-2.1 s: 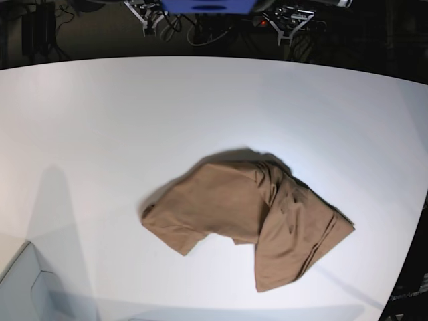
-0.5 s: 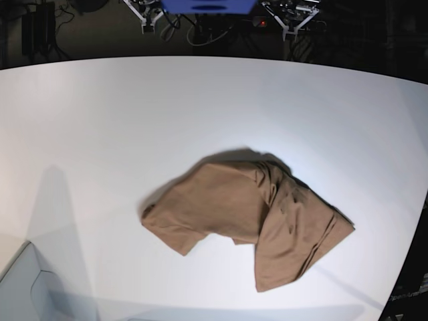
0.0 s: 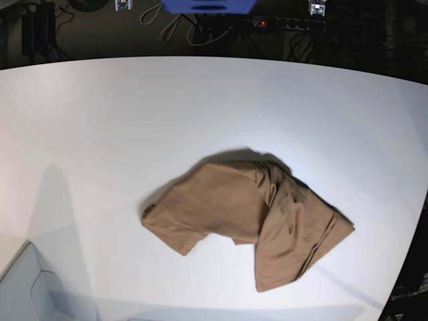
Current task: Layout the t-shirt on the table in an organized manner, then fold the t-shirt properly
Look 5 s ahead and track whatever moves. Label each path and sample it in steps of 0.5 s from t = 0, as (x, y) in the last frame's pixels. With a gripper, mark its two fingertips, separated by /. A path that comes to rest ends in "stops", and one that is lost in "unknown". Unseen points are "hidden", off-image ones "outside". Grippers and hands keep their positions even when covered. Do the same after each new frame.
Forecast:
brown t-shirt: (254, 217) (254, 217) (254, 217) (254, 217) (254, 217) (254, 217) (254, 217) (254, 217) (274, 182) (292, 152) (293, 150)
robot's left gripper: outside (341, 47)/(341, 47) (350, 101)/(350, 101) (339, 169)/(322, 172) (295, 229)/(272, 229) (268, 225)/(246, 221) (275, 227)/(254, 222) (267, 222)/(266, 221) (346, 187)/(345, 187) (364, 102)/(363, 104) (369, 97)/(366, 102)
robot's right gripper: outside (118, 35)/(118, 35) (135, 90)/(135, 90) (161, 103)/(139, 107) (161, 98)/(139, 102) (161, 98)/(139, 102) (161, 99)/(139, 103) (161, 99)/(138, 103) (159, 123)/(136, 126) (189, 137)/(163, 144) (203, 166)/(175, 174)

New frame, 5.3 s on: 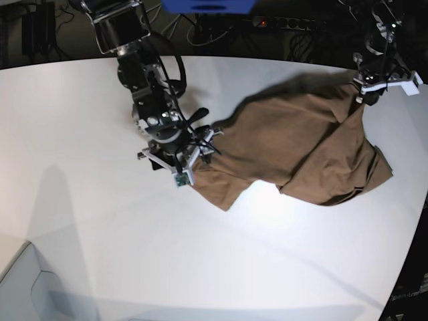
brown t-shirt: (294, 149) (283, 150) (278, 150) (278, 150) (278, 150) (278, 150) (278, 151) (276, 160) (289, 156) (279, 142) (267, 137)
robot's left gripper: (372, 97)/(368, 102) (397, 101)/(394, 106) (306, 177)/(290, 179) (297, 181)/(264, 181) (289, 180)/(256, 177) (300, 186)/(267, 180) (297, 176)/(274, 172) (300, 195)/(299, 195) (378, 174)/(377, 174) (417, 103)/(416, 104) (403, 99)/(402, 99)
robot's right gripper: (205, 158)/(180, 165) (179, 169)/(176, 170) (183, 164)/(180, 165) (183, 161)/(181, 162) (183, 161)/(180, 162) (183, 162)/(180, 162) (183, 162)/(180, 162) (183, 162)/(180, 162) (180, 164)/(178, 164) (126, 167)/(123, 166) (124, 167)/(122, 167)

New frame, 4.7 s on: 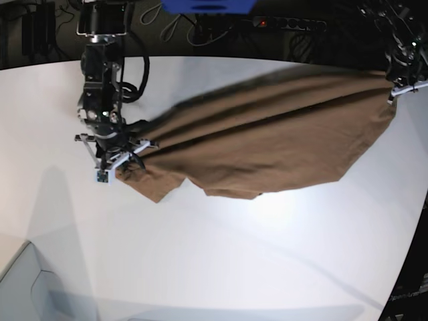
brown t-shirt: (267, 135) (266, 139) (266, 140) (266, 142) (264, 161) (281, 193) (282, 190) (276, 187) (271, 188) (292, 198) (314, 207)
robot's left gripper: (404, 89)/(404, 90) (406, 105)/(406, 106) (407, 115)/(407, 116) (407, 121)/(407, 122) outside outside (420, 216)/(420, 217) (415, 201)/(414, 202) (408, 179)/(408, 180) (409, 181)/(408, 182) outside
robot's right gripper: (124, 162)/(121, 162) (130, 170)/(116, 168) (136, 149)/(111, 145) (186, 119)/(162, 119) (173, 161)/(171, 161) (167, 230)/(164, 230) (175, 234)/(157, 234) (209, 155)/(185, 157) (250, 148)/(227, 154) (241, 167)/(240, 167) (197, 213)/(196, 214)

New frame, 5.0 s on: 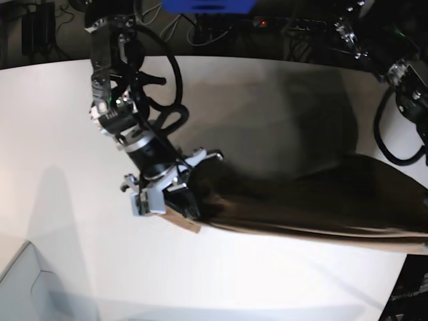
brown t-shirt: (314, 207) (298, 213) (281, 219) (239, 217) stops
robot's left gripper: outside outside (398, 288)/(397, 288) (335, 282)/(314, 293) (375, 190)/(354, 204) (354, 176)/(349, 179) (353, 176)/(353, 177) (377, 163)/(377, 163) (363, 174)/(349, 183) (360, 170)/(347, 179) (339, 176)/(329, 181)
robot's right gripper: (197, 213)/(196, 214) (199, 212)/(198, 213) (178, 262)/(178, 262) (154, 264)/(145, 260) (130, 209)/(114, 201) (133, 172)/(118, 165) (136, 204)/(118, 200) (159, 243)/(138, 246) (159, 242)/(140, 244) (159, 238)/(139, 240) (158, 238)/(139, 240)

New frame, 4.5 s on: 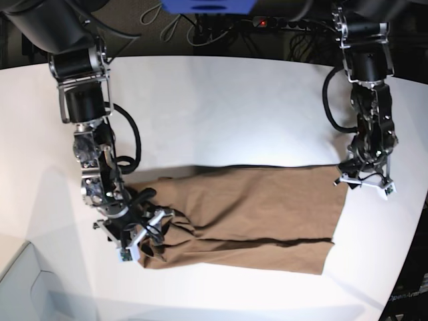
brown t-shirt: (239, 217) (239, 217) (242, 215) (254, 206) (262, 197) (257, 191) (259, 188) (259, 189) (258, 190) (256, 192) (252, 197)
robot's left gripper: (360, 170)/(347, 179) (339, 176)/(329, 181) (338, 173)/(337, 173) (347, 167)/(346, 168) (360, 142)/(359, 143) (365, 118)/(364, 118) (367, 116)/(366, 116) (369, 129)/(368, 129) (370, 134)/(369, 134) (370, 134)/(369, 134) (391, 143)/(390, 143)
robot's right gripper: (159, 238)/(139, 240) (158, 238)/(139, 240) (157, 244)/(135, 246) (172, 245)/(151, 245) (175, 256)/(174, 256) (166, 288)/(166, 288) (171, 274)/(147, 274) (155, 213)/(129, 215) (177, 188)/(150, 194) (177, 193)/(152, 199) (136, 254)/(131, 255)

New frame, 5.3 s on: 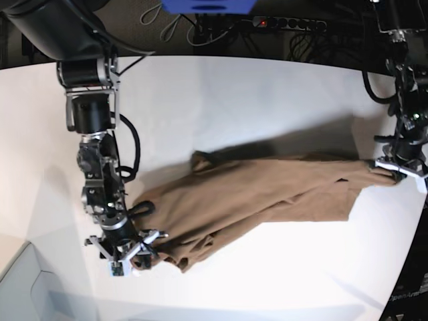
brown t-shirt: (251, 200) (247, 201) (247, 201) (247, 200) (245, 196) (243, 187) (241, 177) (241, 175) (242, 177) (246, 184) (244, 205)
robot's left gripper: (396, 176)/(395, 176) (393, 191)/(392, 191) (393, 191)/(392, 191) (393, 190)/(392, 190) (400, 215)/(398, 216) (402, 224)/(401, 224) (400, 217)/(399, 218) (399, 216)/(398, 217) (397, 211)/(396, 212) (411, 209)/(410, 209) (394, 254)/(393, 255)
robot's right gripper: (147, 264)/(130, 265) (158, 214)/(130, 217) (213, 140)/(187, 145) (216, 155)/(195, 159) (180, 182)/(177, 183) (211, 128)/(209, 129) (249, 96)/(226, 110) (208, 81)/(184, 86) (202, 116)/(179, 120) (170, 138)/(168, 138) (144, 203)/(142, 204)

